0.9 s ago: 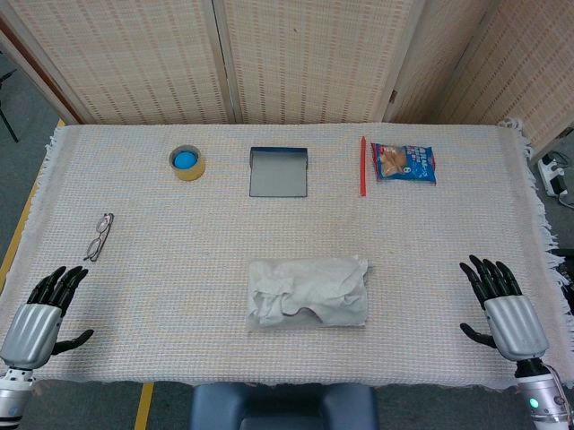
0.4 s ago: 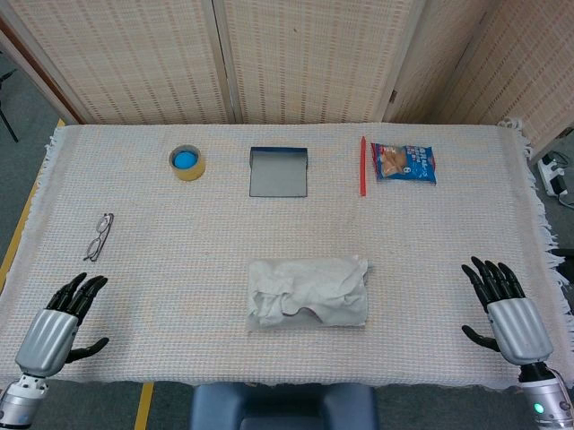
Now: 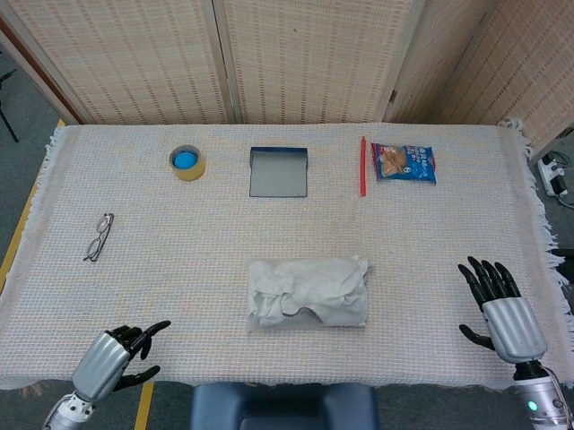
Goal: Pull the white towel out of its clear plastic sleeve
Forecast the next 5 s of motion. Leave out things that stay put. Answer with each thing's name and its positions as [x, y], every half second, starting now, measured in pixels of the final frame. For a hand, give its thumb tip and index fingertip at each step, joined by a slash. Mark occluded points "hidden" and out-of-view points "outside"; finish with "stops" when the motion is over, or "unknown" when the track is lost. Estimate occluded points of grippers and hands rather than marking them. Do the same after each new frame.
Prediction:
left robot hand: [160, 367]/[170, 322] [213, 365]/[217, 348] [230, 350]/[239, 330] [238, 342]/[246, 323] [245, 334]/[250, 320] [245, 328]/[249, 319] [251, 334]/[261, 312] [256, 333]/[263, 315] [256, 329]/[259, 319] [254, 325]/[256, 321] [252, 326]/[254, 321]
right robot hand: [460, 326]/[458, 265] [462, 324]/[462, 263] [463, 324]/[462, 263] [462, 325]/[461, 264] [462, 327]/[459, 265] [460, 330]/[456, 268] [460, 329]/[456, 267] [461, 328]/[458, 266] [461, 328]/[457, 266] [458, 329]/[453, 268] [415, 315]/[407, 272]

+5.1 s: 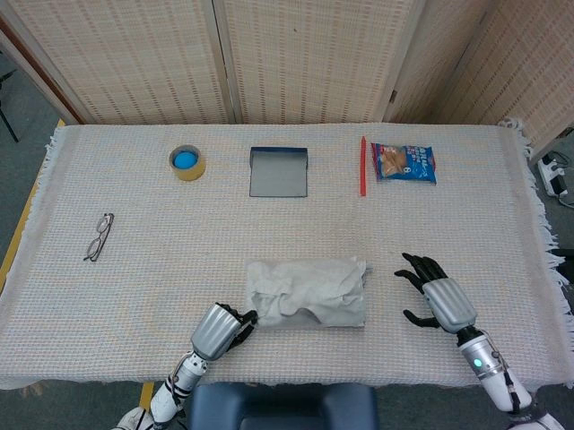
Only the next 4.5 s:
white towel: [307, 293] [304, 293] [303, 293] [304, 292] [316, 284] [351, 270] [376, 259] [383, 256] stops
clear plastic sleeve: [306, 294] [303, 293] [302, 293] [301, 290] [290, 280] [258, 264] [235, 255] stops
left robot hand: [252, 326]/[254, 322] [248, 322]/[250, 318] [246, 320]/[248, 316] [243, 314]/[245, 310] [231, 300]/[231, 297] [200, 282]/[201, 278] [178, 276]/[180, 268] [179, 288]/[183, 260] [154, 316]/[156, 263] [115, 337]/[110, 279]
right robot hand: [404, 312]/[396, 273] [367, 289]/[359, 263] [361, 282]/[357, 267] [364, 284]/[367, 276] [387, 272]/[390, 265] [417, 254]/[422, 247] [439, 245]/[445, 237] [443, 254]/[446, 227] [454, 290]/[453, 232] [468, 324]/[467, 264]

